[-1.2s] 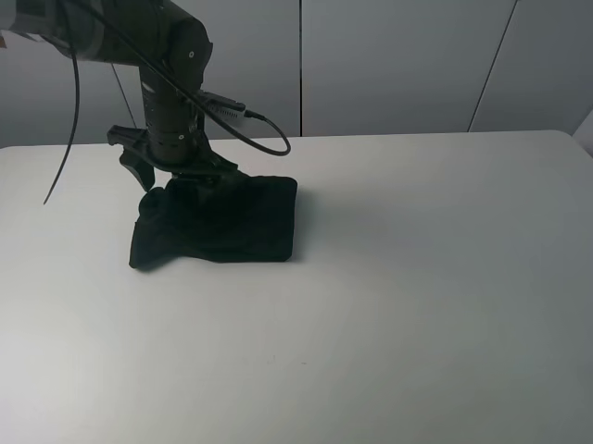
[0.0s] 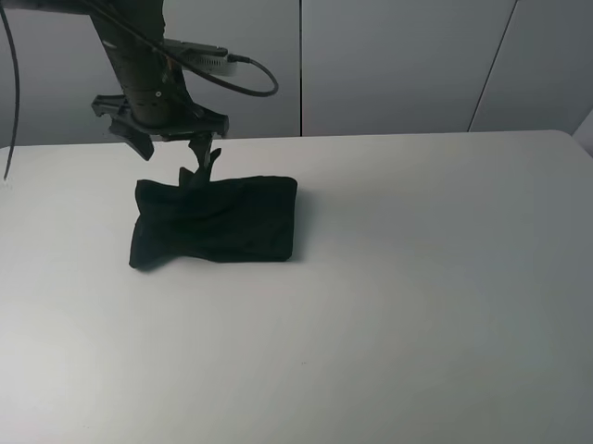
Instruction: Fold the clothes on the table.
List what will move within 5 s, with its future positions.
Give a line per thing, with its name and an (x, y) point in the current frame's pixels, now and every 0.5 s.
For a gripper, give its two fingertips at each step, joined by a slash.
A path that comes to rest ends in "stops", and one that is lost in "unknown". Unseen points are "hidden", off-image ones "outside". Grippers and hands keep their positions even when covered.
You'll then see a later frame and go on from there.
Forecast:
gripper: (148, 160)/(204, 170) (163, 171)/(216, 183) (145, 184)/(198, 198) (109, 168)/(164, 182) (73, 105)/(127, 120) (0, 32)/(50, 49) outside outside outside outside outside

